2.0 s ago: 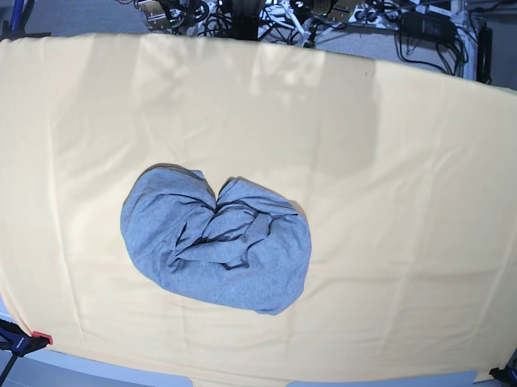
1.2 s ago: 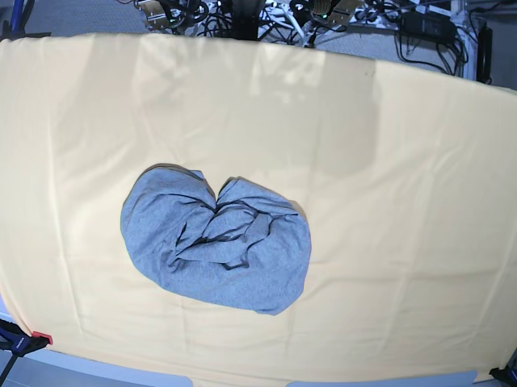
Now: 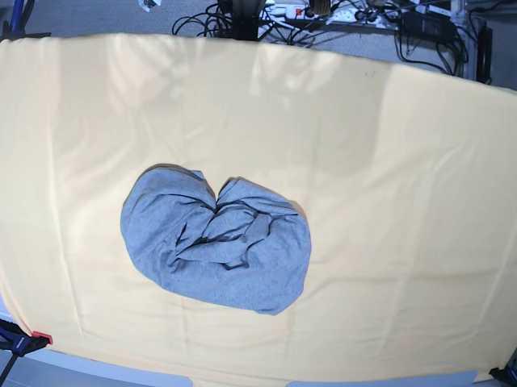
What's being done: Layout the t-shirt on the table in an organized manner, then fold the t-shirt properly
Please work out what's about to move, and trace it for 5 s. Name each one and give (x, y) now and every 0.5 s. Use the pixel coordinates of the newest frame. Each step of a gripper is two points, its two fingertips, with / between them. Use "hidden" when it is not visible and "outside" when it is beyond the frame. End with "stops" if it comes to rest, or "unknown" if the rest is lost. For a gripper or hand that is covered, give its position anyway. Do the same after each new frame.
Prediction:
blue-grey t-shirt: (216, 240) (216, 240) (216, 240) (216, 240) (216, 240) (216, 240) (216, 240) (209, 237) (188, 231) (180, 229) (172, 226)
robot's left gripper: outside outside (370, 23)/(369, 23) (390, 104)/(390, 104) (404, 168)/(404, 168) (375, 167)/(375, 167) (381, 176)/(381, 176) (375, 171)/(374, 171) (357, 174)/(357, 174) (334, 214)/(312, 204) (271, 223)/(244, 216)
robot's right gripper: outside outside (81, 5)/(80, 5) (37, 81)/(36, 82) (72, 153)/(71, 154) (128, 184)/(104, 194) (162, 202)/(141, 205) (135, 210)/(134, 210) (37, 199)/(35, 199) (48, 188)/(46, 188) (48, 187)/(47, 187)

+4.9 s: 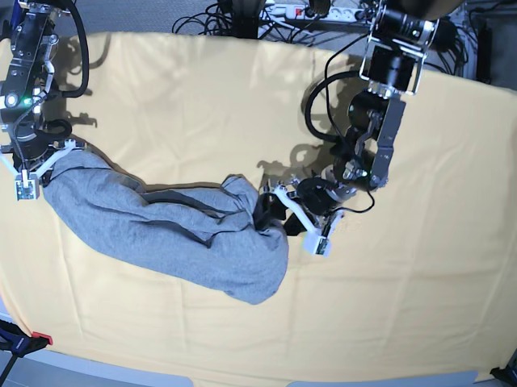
blue-grey t-shirt: (174, 227) (165, 224) (172, 226) (195, 230) (206, 227) (218, 260) (222, 261) (225, 262) (226, 264) (220, 259) (214, 254)
robot's left gripper: (290, 229)/(261, 223) (240, 201)/(236, 199) (278, 243)/(276, 241) (359, 277)/(357, 276) (355, 266)/(354, 264) (404, 320)/(380, 310) (405, 278)/(376, 263) (396, 276)/(369, 261) (395, 277)/(368, 260) (372, 262)/(351, 242) (372, 227)/(347, 214)
robot's right gripper: (48, 187)/(47, 187) (48, 190)/(46, 190) (52, 190)/(51, 190) (32, 208)/(30, 208) (63, 205)/(61, 206) (39, 262)/(6, 269) (80, 206)/(45, 218) (99, 217)/(70, 212) (87, 246)/(86, 246) (45, 225)/(44, 225) (50, 198)/(49, 199)

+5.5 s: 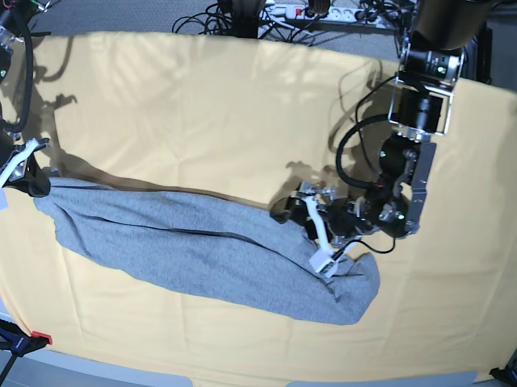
blue-grey t-shirt: (208, 248) (205, 250) (208, 248) (215, 244) (222, 240) (224, 223) (226, 206) (229, 190) (226, 193) (228, 206) (231, 216)
robot's left gripper: (309, 231)/(281, 217) (289, 226)/(287, 225) (316, 263)/(315, 262) (356, 243)/(355, 242) (355, 247)/(354, 245) (366, 245)/(365, 243) (378, 186)/(377, 184) (365, 129)/(365, 126) (350, 176)/(349, 174) (360, 252)/(349, 244) (370, 246)/(349, 224)
robot's right gripper: (48, 197)/(47, 197) (48, 198)/(47, 198) (45, 213)/(44, 214) (47, 208)/(46, 208) (22, 218)/(20, 219) (14, 182)/(13, 184) (25, 148)/(24, 150) (38, 138)/(37, 139) (75, 152)/(73, 153) (64, 215)/(46, 221) (87, 204)/(71, 219)

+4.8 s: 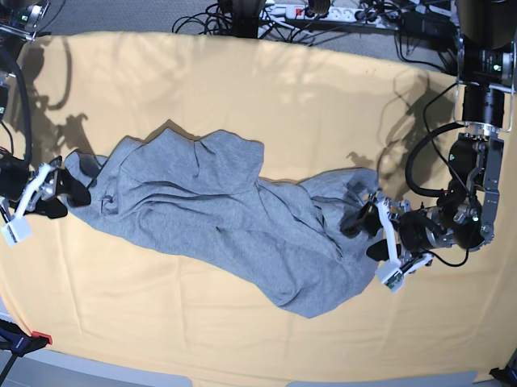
blue-grey t-shirt: (231, 216) (231, 216) (231, 216) (230, 214) (229, 212) (228, 210) (225, 203) (222, 195) (217, 189) (212, 186) (212, 186)
robot's left gripper: (372, 255)/(348, 235) (368, 247)/(347, 225) (368, 247)/(347, 225) (368, 247)/(347, 225) (368, 247)/(347, 225) (377, 232)/(358, 212) (406, 226)/(388, 209) (393, 198)/(377, 180) (383, 173)/(370, 155) (362, 145)/(349, 128) (336, 167)/(316, 156)
robot's right gripper: (88, 204)/(68, 217) (111, 169)/(94, 184) (158, 133)/(141, 148) (164, 139)/(144, 148) (172, 147)/(170, 148) (159, 133)/(157, 134) (104, 111)/(102, 112) (78, 91)/(76, 92) (37, 117)/(35, 117) (14, 147)/(12, 147) (17, 143)/(15, 143)

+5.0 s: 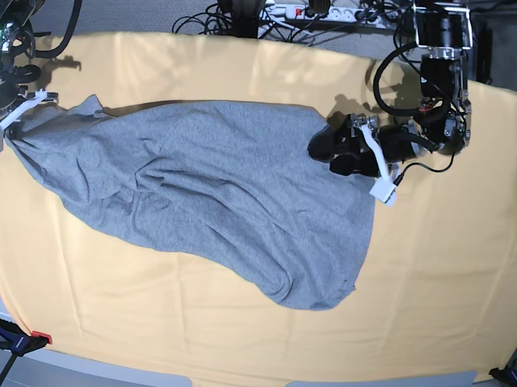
blue-grey t-shirt: (212, 186) (207, 195) (200, 202) stops
robot's left gripper: (336, 167)/(316, 156) (335, 202)/(335, 201) (317, 255)/(316, 254) (312, 283)/(298, 281) (300, 316)/(290, 309) (329, 230)/(316, 220) (353, 192)/(331, 181) (318, 191)/(293, 181) (292, 194)/(271, 177) (299, 211)/(287, 203) (320, 206)/(295, 195)
robot's right gripper: (17, 143)/(15, 143) (23, 145)/(21, 145) (23, 145)/(21, 145) (24, 142)/(22, 142) stops

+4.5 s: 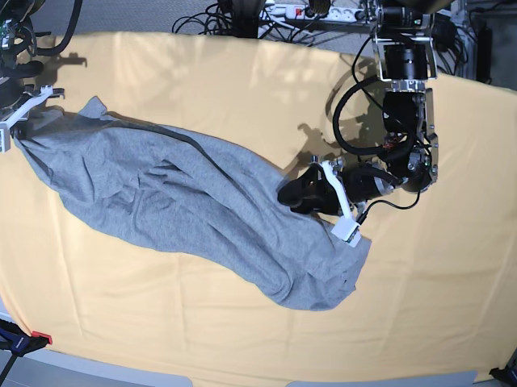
blue-grey t-shirt: (199, 205) (199, 204) (199, 203) (199, 204) (200, 202) (204, 197) (210, 187) (212, 181) stops
robot's left gripper: (299, 211)/(287, 203) (320, 206)/(295, 195) (306, 202)/(279, 190) (275, 213)/(274, 212) (273, 199)/(272, 198) (309, 188)/(308, 187) (322, 152)/(322, 151) (347, 148)/(334, 131) (393, 159)/(376, 145) (357, 153)/(338, 140) (348, 146)/(347, 146)

